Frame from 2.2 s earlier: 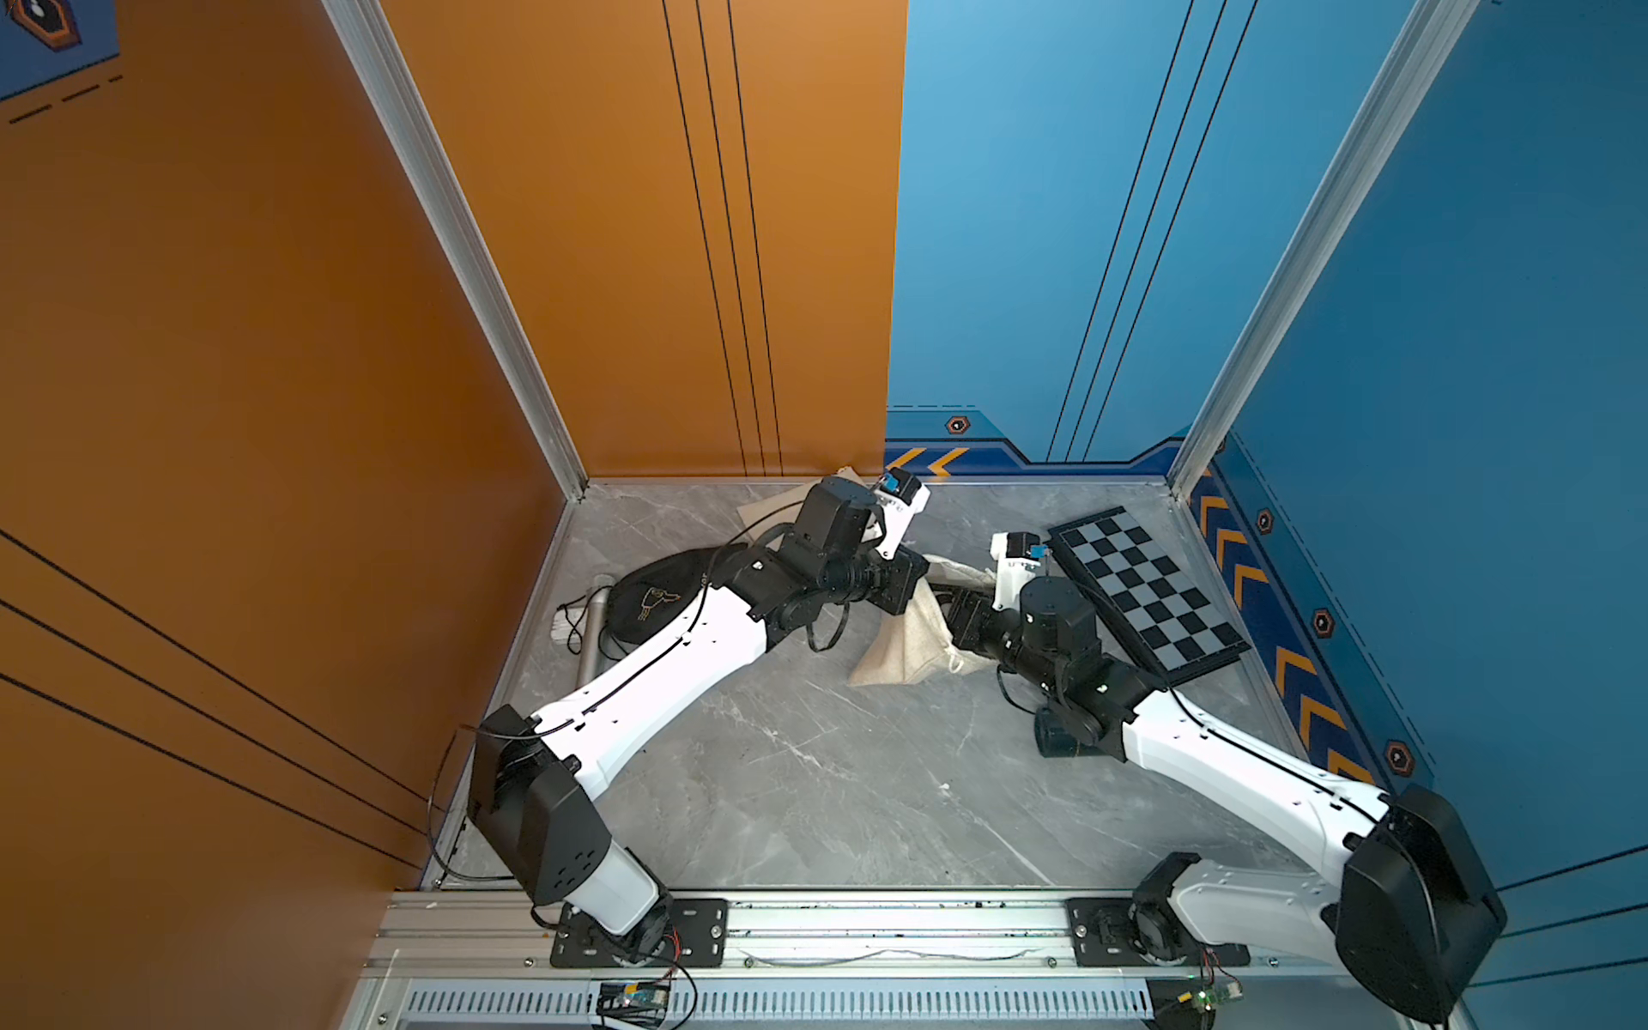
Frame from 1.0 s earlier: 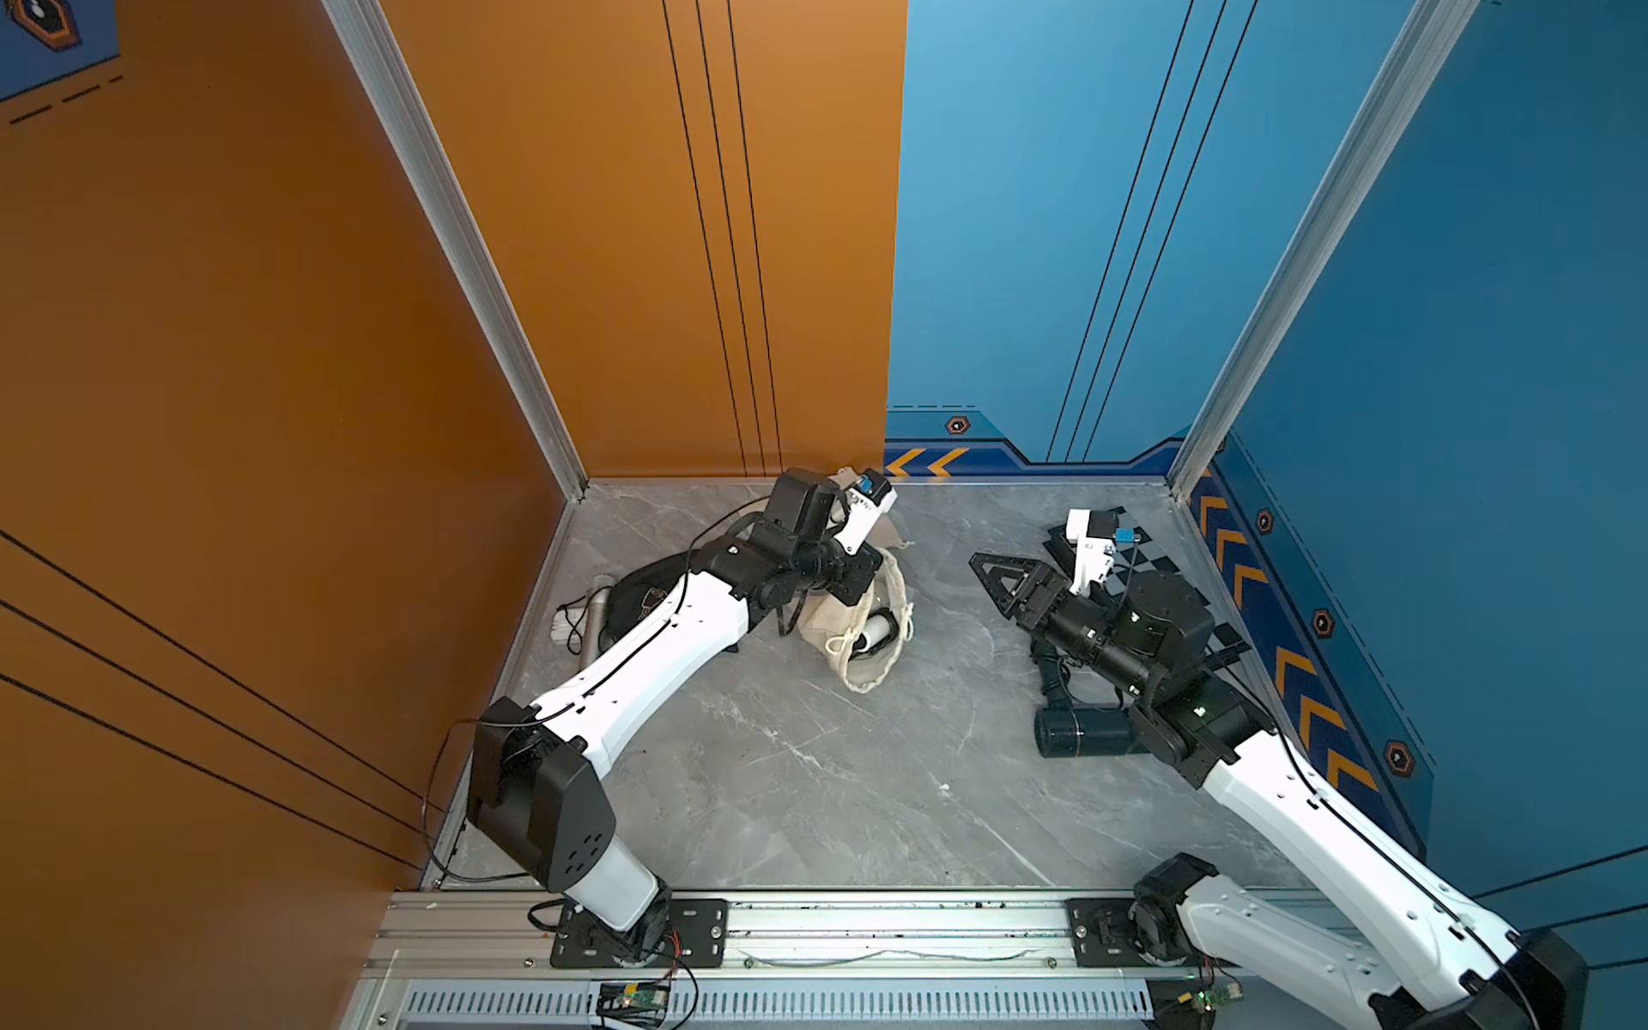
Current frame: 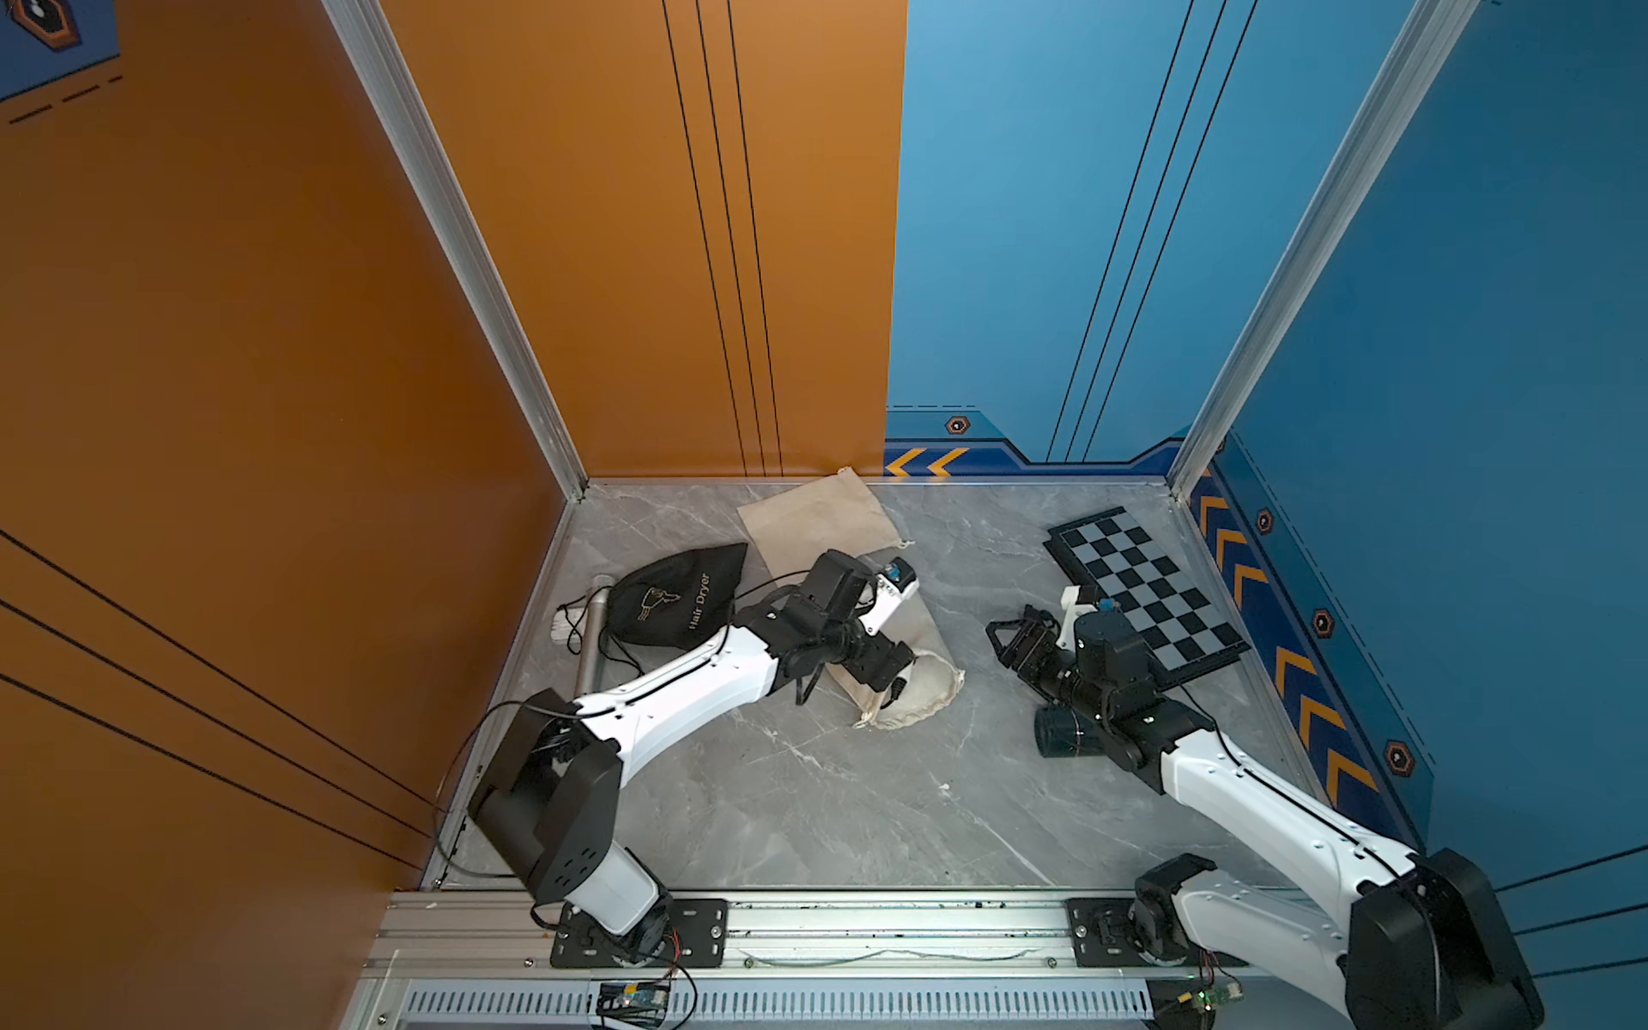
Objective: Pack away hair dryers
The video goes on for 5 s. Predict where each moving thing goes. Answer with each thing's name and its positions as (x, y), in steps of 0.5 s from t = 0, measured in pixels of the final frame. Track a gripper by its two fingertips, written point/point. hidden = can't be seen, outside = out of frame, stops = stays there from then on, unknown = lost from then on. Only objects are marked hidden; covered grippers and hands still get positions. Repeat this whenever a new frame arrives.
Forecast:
beige drawstring bag: (891, 651) (886, 649) (886, 651) (886, 651) (886, 651) (884, 651) (881, 649) (875, 649) (873, 631) (873, 616) (889, 607)
robot's left gripper: (869, 619)/(911, 658) (830, 705)/(885, 691) (819, 747)/(835, 714) (843, 749)/(850, 720) (852, 733)/(853, 730) (842, 728)/(842, 726) (831, 720)/(831, 718) (823, 717)/(823, 716) (782, 678)/(782, 677) (716, 605)/(716, 603) (724, 530)/(724, 529)
robot's right gripper: (989, 628)/(1013, 649) (992, 649)/(1013, 674) (989, 658)/(1003, 689) (976, 663)/(984, 692) (975, 653)/(982, 682) (975, 668)/(985, 696) (967, 674)/(978, 701) (950, 686)/(951, 687) (993, 647)/(994, 648) (1059, 568)/(1060, 569) (1106, 492)/(1107, 493)

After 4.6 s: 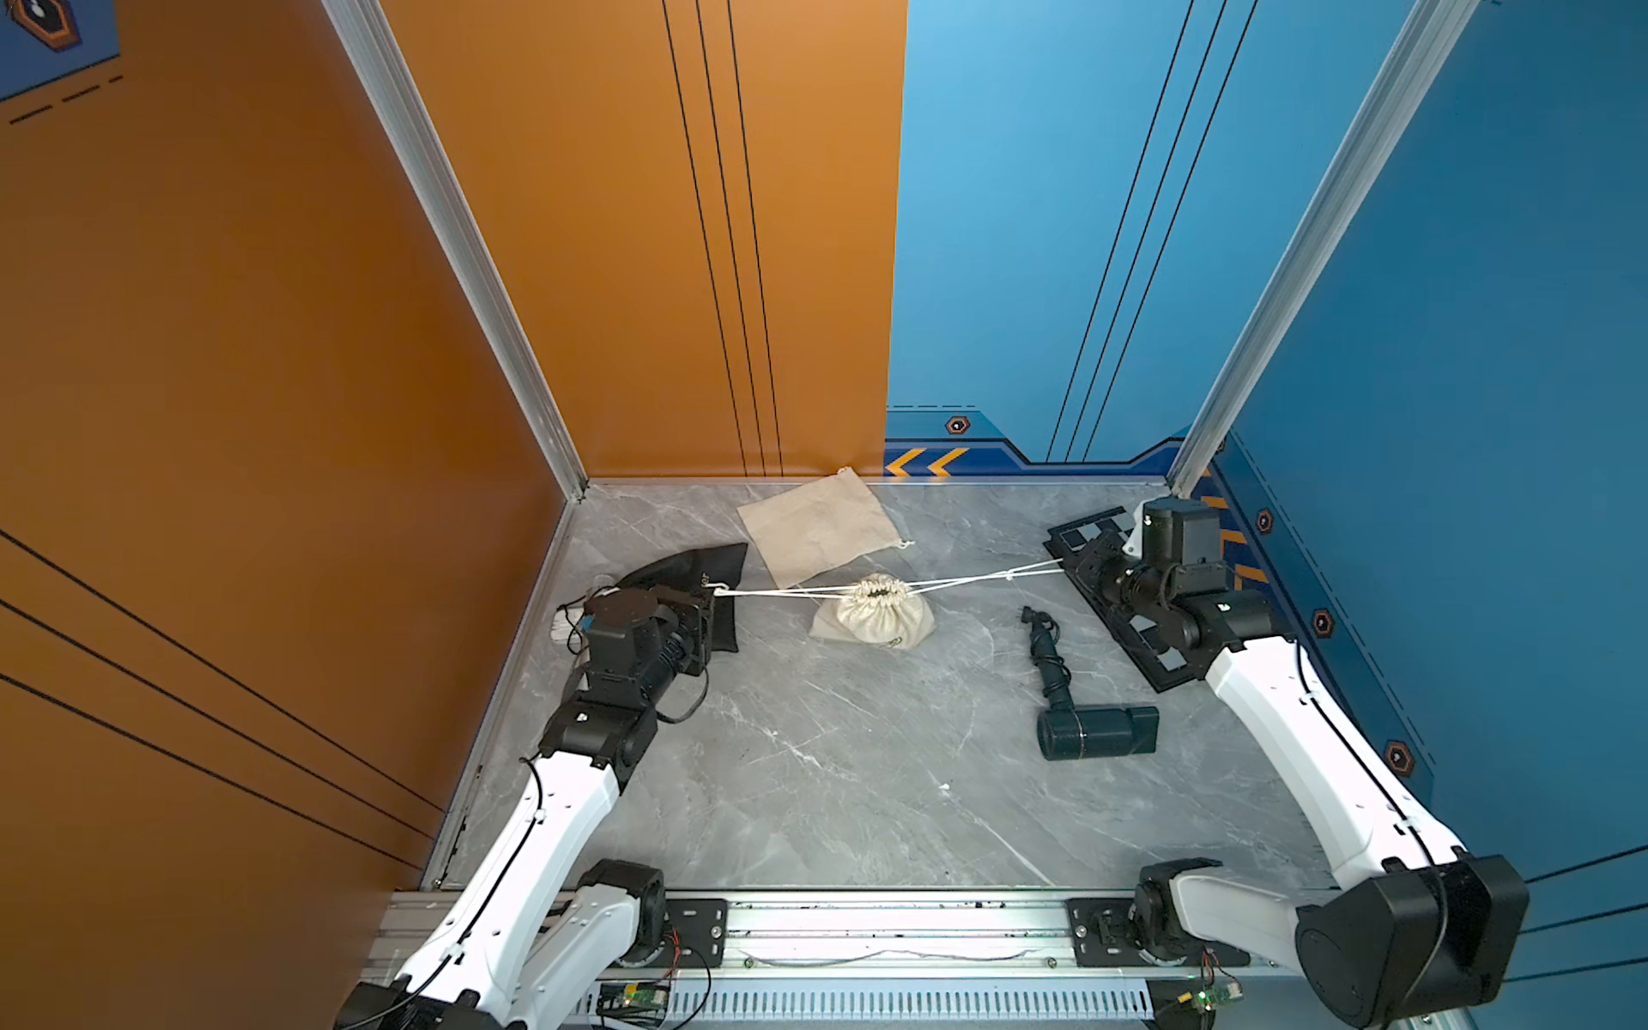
beige drawstring bag: (873, 613) (894, 605) (909, 515) (963, 466) (950, 510) (960, 533) stops
robot's left gripper: (707, 592)/(707, 590) (746, 492)/(747, 490) (855, 363)/(856, 362) (879, 346)/(880, 345) (913, 424)/(913, 423) (928, 500)/(934, 490) (869, 529)/(913, 502) (796, 544)/(843, 546) (792, 550)/(836, 554) (786, 562)/(830, 561) (829, 513)/(883, 508)
robot's right gripper: (1071, 558)/(1072, 559) (1106, 473)/(1107, 474) (1074, 372)/(1074, 373) (1099, 311)/(1099, 312) (1069, 392)/(1070, 392) (1045, 507)/(1047, 508) (995, 526)/(1048, 531) (984, 516)/(1032, 521) (997, 514)/(1040, 524) (1022, 584)/(1064, 596) (1025, 629)/(1067, 639)

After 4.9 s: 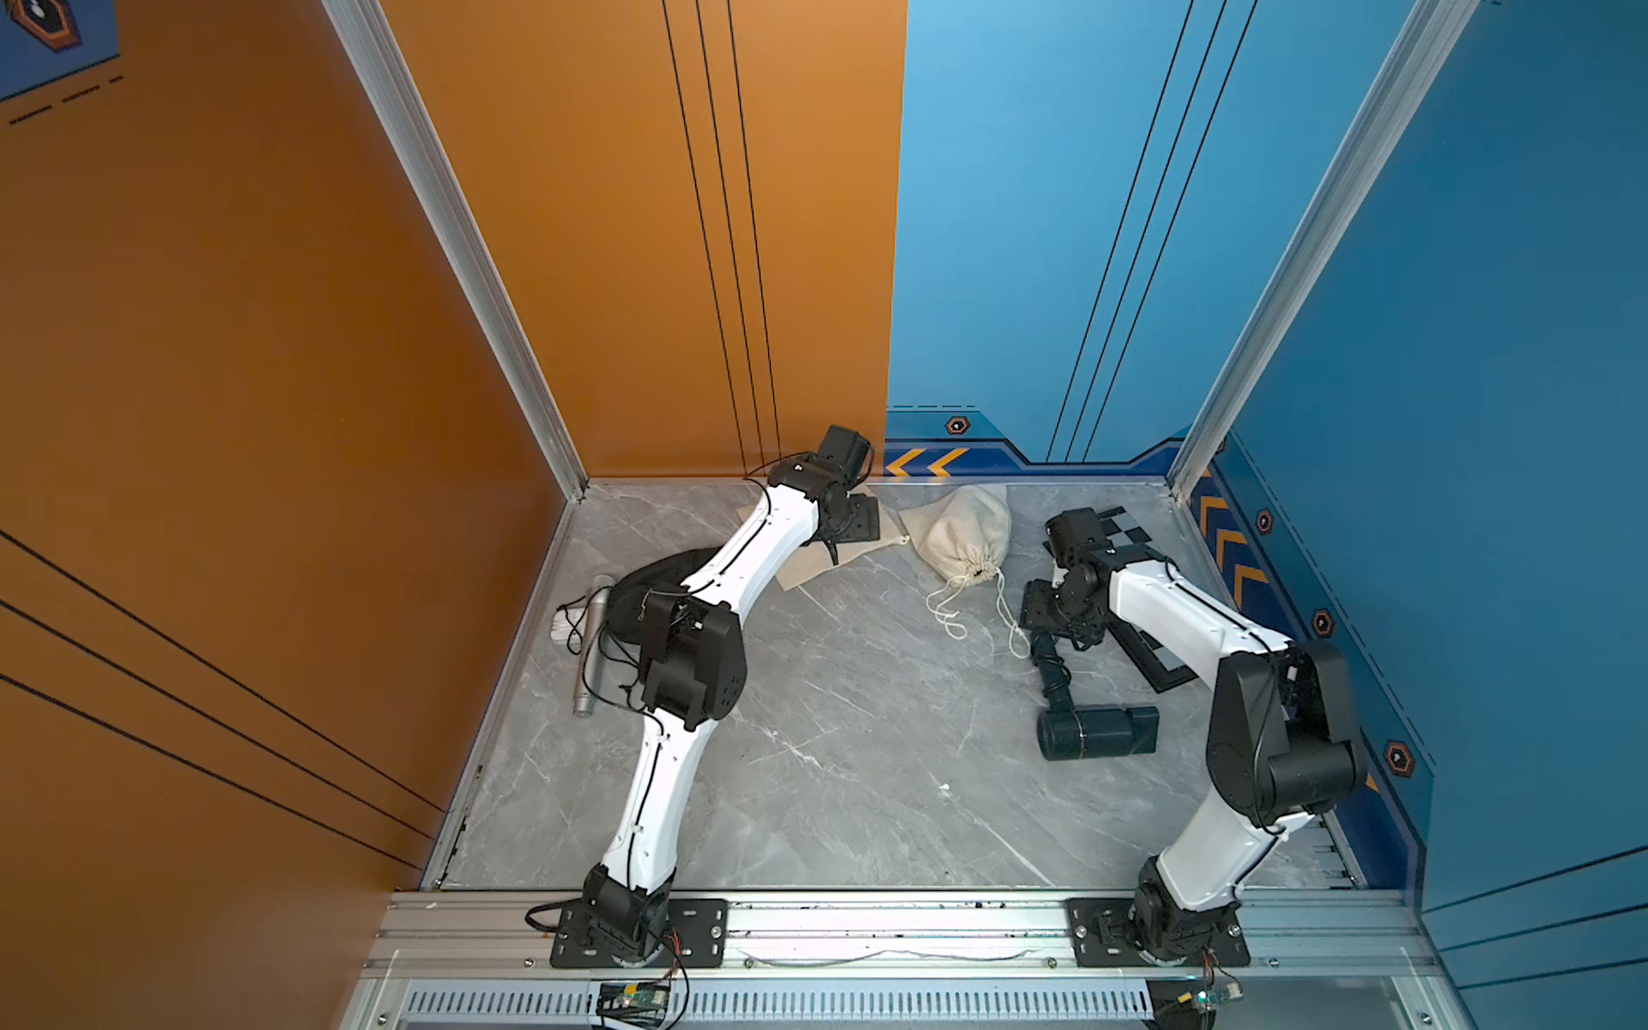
dark green hair dryer: (1081, 708) (1072, 710) (1063, 712) (1053, 713) (1025, 700) (963, 657) (940, 631) (923, 622) (917, 604) (905, 583) (906, 568)
robot's left gripper: (819, 532)/(870, 528) (841, 515)/(898, 508) (841, 526)/(899, 517) (827, 543)/(883, 532) (810, 568)/(862, 550) (812, 592)/(851, 559) (836, 607)/(863, 565) (843, 608)/(873, 574) (841, 582)/(881, 581) (852, 570)/(884, 577) (864, 537)/(893, 550)
robot's right gripper: (1025, 620)/(1067, 631) (1026, 649)/(1062, 656) (1029, 656)/(1051, 660) (1030, 634)/(1052, 641) (1018, 624)/(1039, 633) (965, 593)/(984, 598) (939, 576)/(956, 575) (937, 554)/(952, 560) (962, 543)/(968, 560) (966, 537)/(965, 556) (976, 524)/(973, 543)

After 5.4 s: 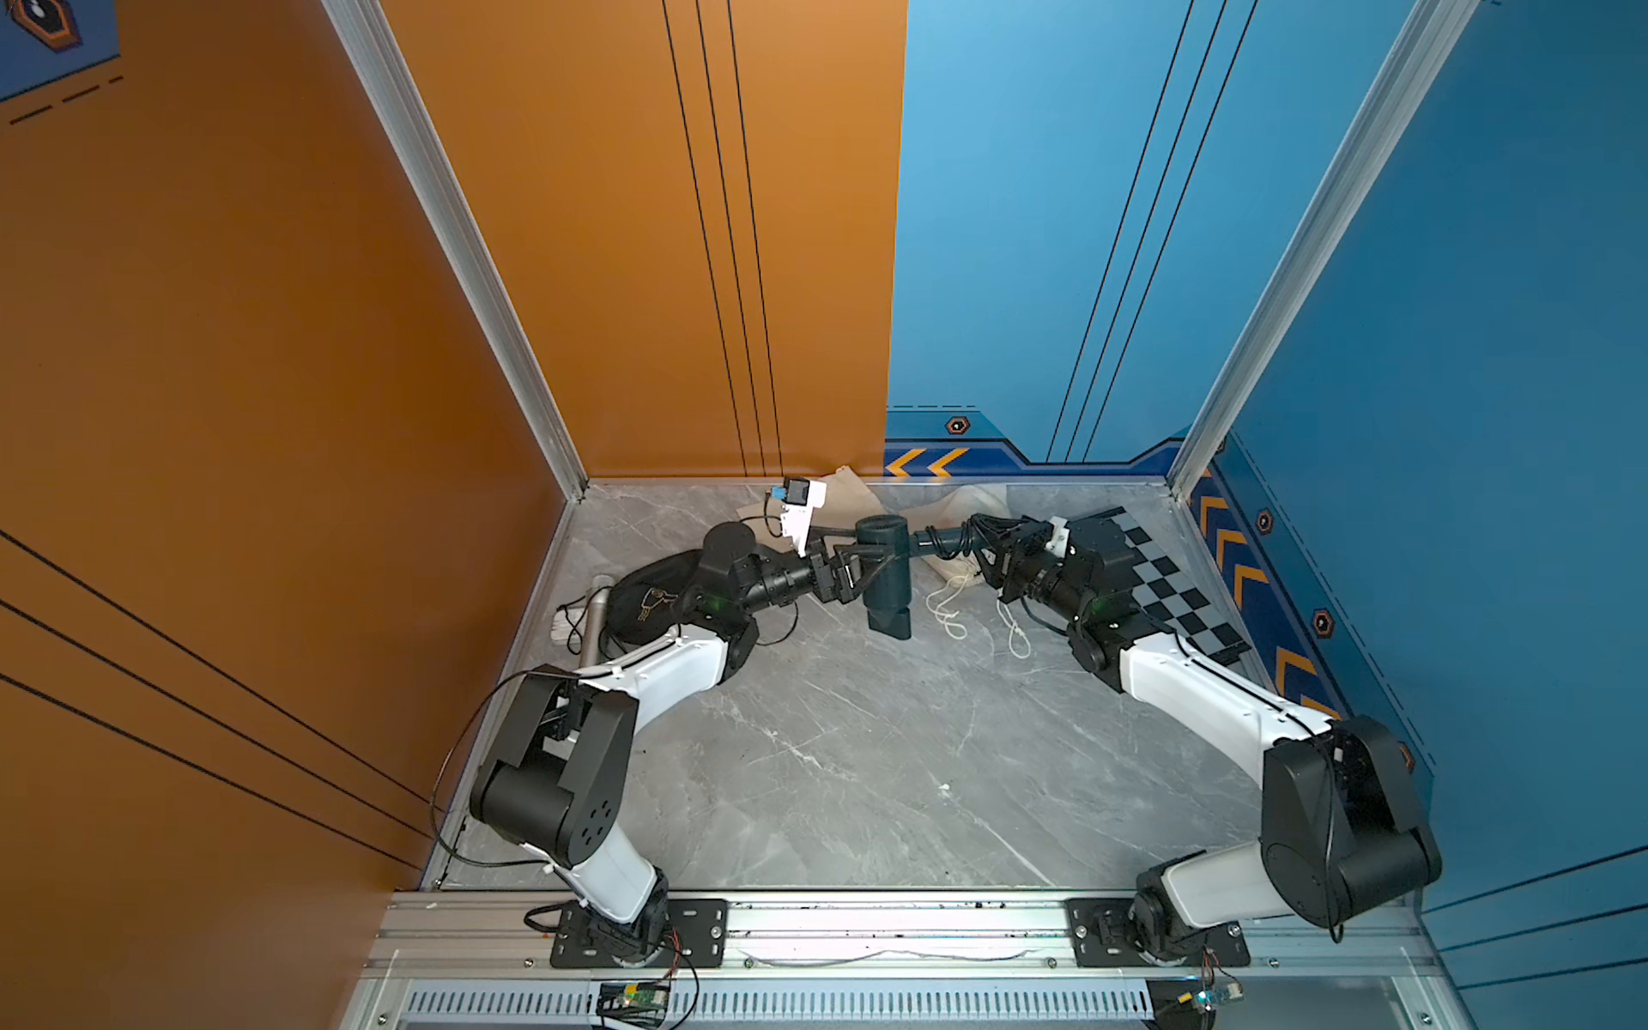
dark green hair dryer: (904, 564) (899, 561) (894, 556) (890, 552) (883, 544) (875, 559) (871, 564) (875, 571) (882, 556) stops
robot's left gripper: (869, 537)/(894, 552) (887, 532)/(912, 551) (888, 526)/(907, 540) (875, 519)/(895, 531) (867, 512)/(890, 526) (870, 526)/(897, 546) (875, 531)/(900, 553) (884, 539)/(909, 561) (887, 520)/(914, 541) (893, 502)/(922, 524) (879, 491)/(911, 512)
robot's right gripper: (974, 518)/(971, 537) (966, 516)/(962, 535) (962, 511)/(958, 531) (956, 504)/(954, 545) (993, 521)/(1023, 544) (963, 582)/(1005, 548) (952, 602)/(983, 557) (933, 586)/(948, 558) (926, 579)/(942, 560) (897, 570)/(919, 565) (909, 538)/(950, 536)

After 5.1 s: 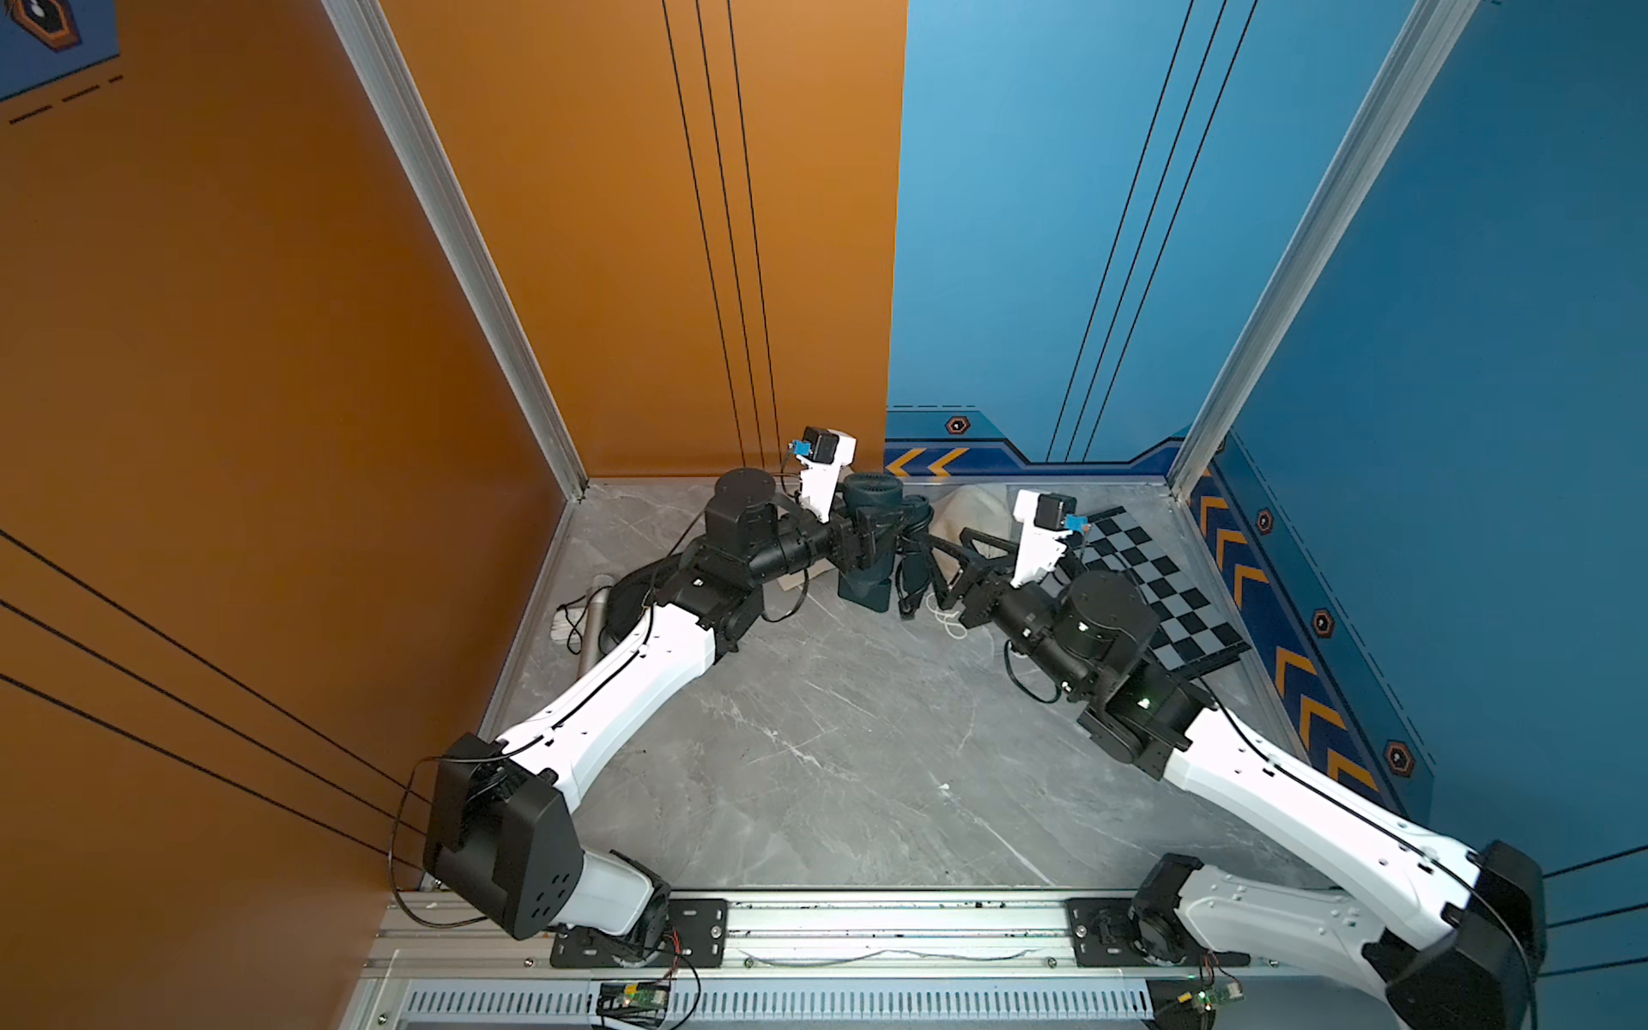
dark green hair dryer: (883, 543) (880, 543) (877, 543) (881, 537) (889, 527) (895, 519) (903, 509) (902, 501) stops
robot's left gripper: (879, 492)/(911, 511) (884, 495)/(915, 510) (876, 494)/(910, 509) (864, 489)/(900, 502) (886, 478)/(910, 491) (891, 467)/(905, 473) (903, 458)/(916, 466) (903, 449)/(916, 457) stops
robot's right gripper: (923, 538)/(960, 534) (964, 543)/(985, 549) (916, 557)/(938, 565) (907, 557)/(926, 568) (967, 554)/(991, 560) (955, 550)/(974, 540) (949, 527)/(956, 518) (937, 513)/(940, 508) (930, 506)/(935, 502) (924, 520)/(930, 509) (950, 511)/(956, 499)

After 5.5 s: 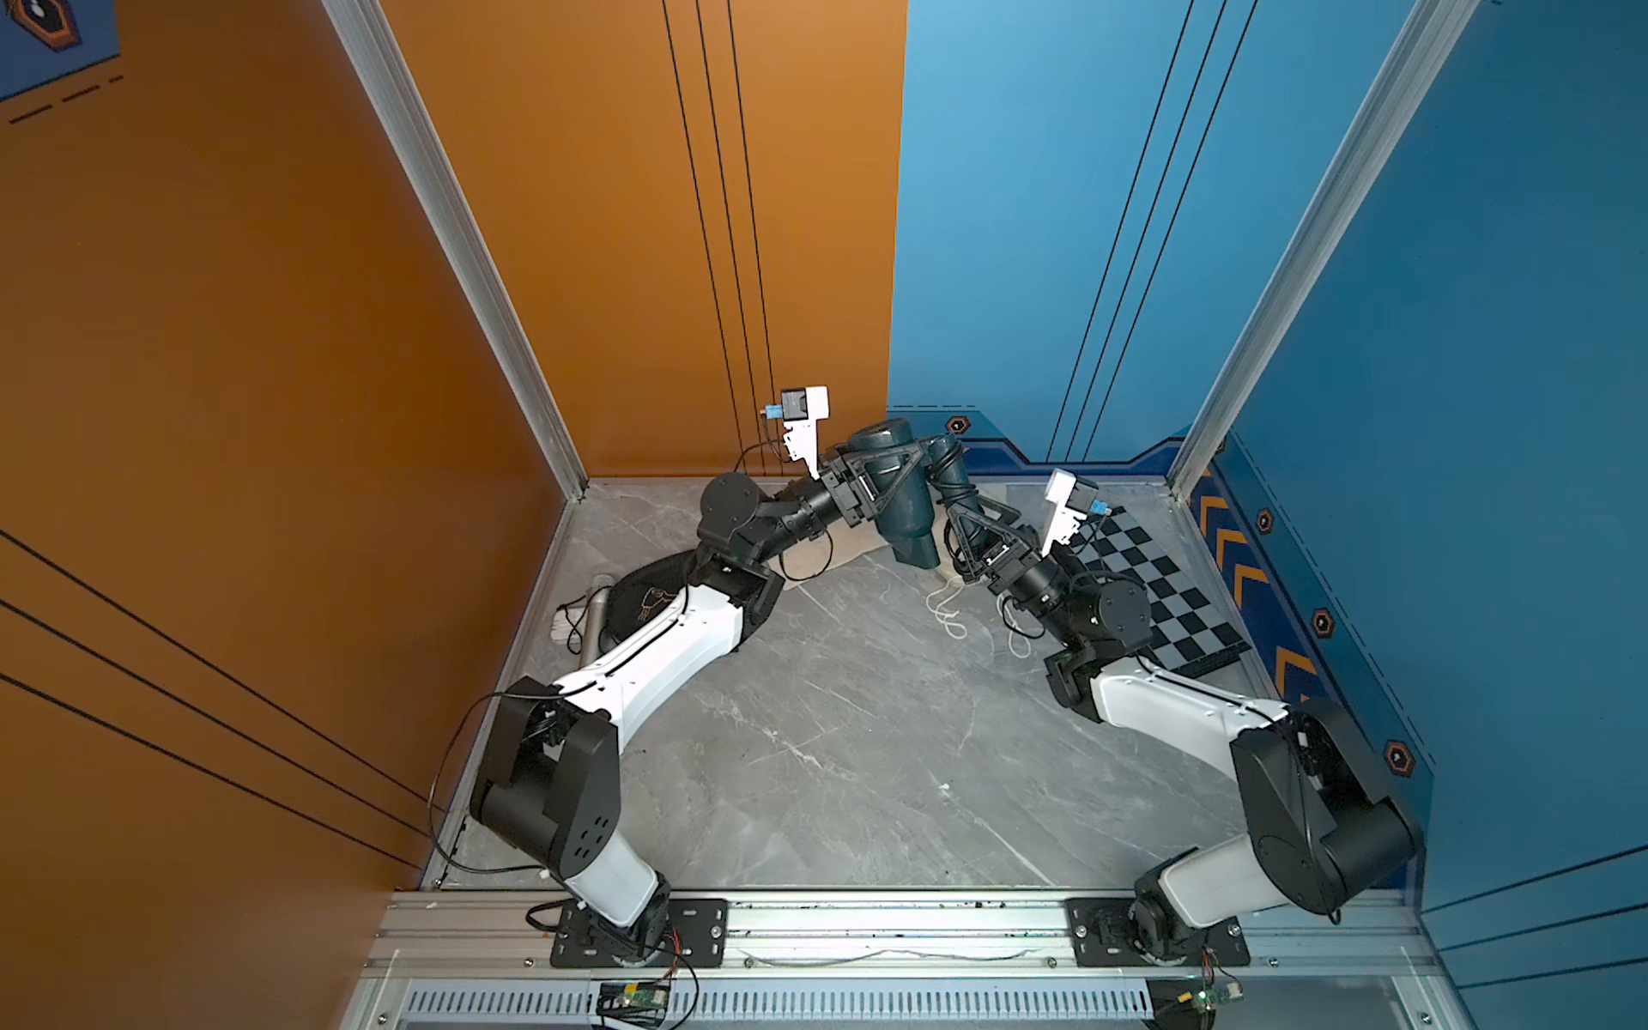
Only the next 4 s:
dark green hair dryer: (912, 494) (910, 490) (909, 491) (911, 509) (918, 520) (929, 523) (946, 516) (963, 510) (1025, 523)
robot's left gripper: (911, 443)/(923, 452) (907, 439)/(918, 447) (902, 437)/(913, 445) (907, 453)/(915, 457) (923, 466)/(931, 471) (919, 479)/(934, 484) (904, 477)/(926, 481) (799, 451)/(846, 447) (774, 498)/(833, 483)
robot's right gripper: (951, 507)/(955, 492) (945, 507)/(947, 490) (946, 502)/(943, 489) (970, 532)/(970, 520) (942, 520)/(945, 506) (931, 514)/(933, 507) (929, 511)/(928, 505) (982, 490)/(980, 491) (1038, 506)/(1046, 510)

